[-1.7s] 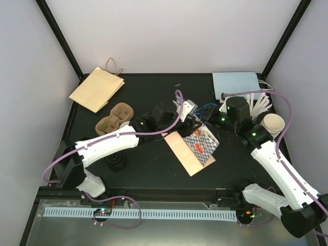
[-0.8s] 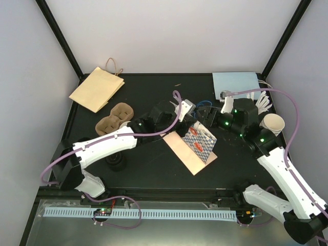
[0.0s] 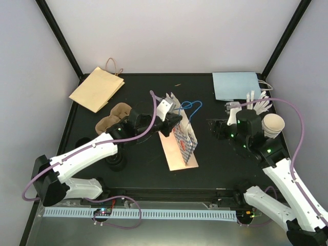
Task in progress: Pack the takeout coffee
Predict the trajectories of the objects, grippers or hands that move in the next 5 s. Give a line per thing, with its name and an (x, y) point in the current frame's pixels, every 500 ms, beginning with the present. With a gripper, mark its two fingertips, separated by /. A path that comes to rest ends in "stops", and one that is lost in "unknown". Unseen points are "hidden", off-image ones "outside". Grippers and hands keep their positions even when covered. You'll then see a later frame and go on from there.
robot's left gripper: (181, 117)/(182, 118) (182, 120)/(182, 120) (182, 121)/(182, 121) (182, 121)/(182, 121) (182, 121)/(182, 121) (182, 121)/(182, 121) (182, 121)/(182, 122) (182, 123)/(182, 123) (176, 121)/(177, 121) (174, 120)/(175, 121) (168, 106)/(168, 106)
robot's right gripper: (207, 121)/(221, 120) (196, 130)/(208, 127) (192, 131)/(203, 126) (190, 132)/(201, 127) (192, 132)/(203, 126) (190, 132)/(201, 126) (187, 131)/(196, 126) (187, 126)/(197, 122) (202, 123)/(208, 121) (198, 122)/(207, 119) (198, 138)/(206, 136)

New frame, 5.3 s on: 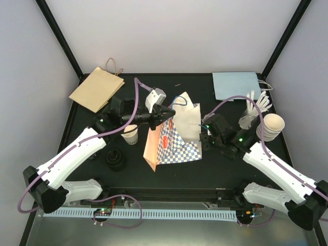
blue checkered paper bag: (174, 134) (174, 136) (173, 139) (174, 139) (170, 135) (172, 129) (174, 124) (166, 129) (175, 156) (185, 153) (177, 145)
robot's left gripper: (174, 112)/(174, 112) (176, 116)/(176, 117) (176, 119)/(176, 119) (178, 119)/(178, 119) (179, 115)/(179, 115) (180, 108)/(180, 108) (180, 113)/(180, 114) (180, 126)/(180, 127) (180, 134)/(180, 135) (186, 117)/(186, 118) (189, 108)/(189, 109)
robot's right gripper: (200, 138)/(210, 135) (203, 133)/(218, 129) (202, 120)/(208, 118) (189, 119)/(189, 119) (183, 134)/(183, 134) (181, 140)/(181, 140) (173, 148)/(173, 148) (172, 140)/(172, 140) (172, 141)/(172, 141) (173, 150)/(173, 150) (169, 155)/(169, 155)

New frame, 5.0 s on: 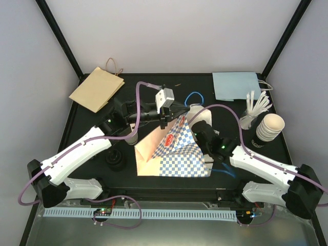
blue checkered paper bag: (176, 144) (176, 140) (191, 127) (186, 131) (182, 134) (182, 134) (181, 132) (183, 129) (184, 129) (186, 131) (193, 135)
robot's left gripper: (189, 107)/(189, 108) (185, 100)/(185, 100) (181, 98)/(181, 99) (164, 104)/(165, 104) (151, 102)/(164, 113) (138, 107)/(154, 119) (137, 110)/(154, 122) (139, 114)/(156, 124) (141, 129)/(153, 131) (151, 151)/(160, 153) (162, 157)/(171, 159)
robot's right gripper: (169, 155)/(169, 155) (175, 155)/(175, 155) (193, 138)/(193, 138) (194, 138)/(194, 138) (188, 138)/(188, 138) (185, 141)/(186, 140) (185, 145)/(185, 145) (181, 147)/(181, 147) (180, 144)/(180, 144) (182, 142)/(182, 142) (184, 143)/(185, 144)

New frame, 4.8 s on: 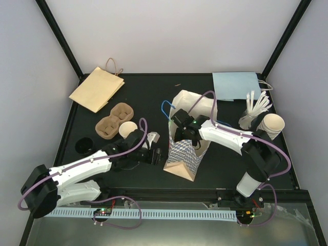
blue checkered paper bag: (190, 134) (194, 136) (189, 135) (184, 135) (184, 136) (183, 135) (179, 127) (175, 113) stops
robot's left gripper: (159, 156)/(167, 157) (162, 155)/(170, 157) (146, 136)/(157, 140) (145, 124)/(160, 129) (156, 120)/(170, 124) (164, 117)/(172, 119) (164, 103)/(165, 103) (156, 92)/(171, 92) (107, 96)/(127, 96) (117, 112)/(132, 111) (125, 111)/(137, 110)
robot's right gripper: (181, 142)/(182, 142) (179, 144)/(196, 149) (176, 132)/(195, 137) (168, 114)/(188, 114) (176, 100)/(197, 98) (197, 95)/(221, 94) (212, 101)/(237, 102) (222, 105)/(247, 108) (217, 113)/(240, 113) (206, 124)/(226, 122) (205, 128)/(223, 126)

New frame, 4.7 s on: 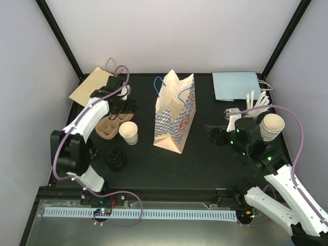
brown pulp cup carrier: (114, 120) (114, 120) (114, 120) (114, 120) (115, 118) (114, 114) (115, 105) (152, 134) (167, 151) (177, 166) (179, 168)
robot's left gripper: (123, 110)/(137, 109) (127, 111)/(137, 111) (129, 111)/(134, 111) (129, 108)/(131, 108) (127, 105)/(128, 105) (121, 100)/(122, 100) (120, 99)/(122, 99) (149, 134)/(150, 135) (173, 168)/(174, 170) (179, 161)/(191, 176) (162, 155)/(182, 164)
robot's right gripper: (205, 127)/(224, 125) (203, 127)/(222, 125) (200, 127)/(219, 125) (200, 127)/(218, 125) (199, 127)/(217, 125) (199, 127)/(217, 125) (198, 124)/(216, 122) (199, 130)/(217, 131) (196, 141)/(213, 144) (199, 139)/(216, 141) (197, 141)/(215, 141)

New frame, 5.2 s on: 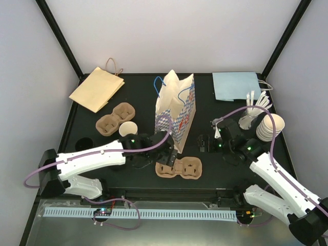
brown pulp cup carrier: (179, 168) (179, 168) (179, 168) (179, 168) (179, 167) (179, 164) (170, 145) (161, 127) (166, 95) (173, 64) (175, 84)
robot's left gripper: (156, 149)/(176, 156) (137, 136)/(156, 140) (132, 137)/(151, 141) (131, 136)/(150, 140) (129, 135)/(147, 139) (128, 135)/(146, 139) (122, 125)/(142, 128) (125, 108)/(144, 112) (144, 103)/(159, 107) (159, 99)/(163, 100) (158, 97)/(158, 97)
robot's right gripper: (196, 142)/(213, 141) (180, 161)/(197, 159) (171, 164)/(186, 164) (171, 167)/(184, 168) (175, 167)/(183, 168) (177, 165)/(185, 165) (178, 151)/(185, 150) (166, 126)/(173, 120) (164, 82)/(171, 78) (174, 61)/(180, 58) (177, 86)/(181, 82)

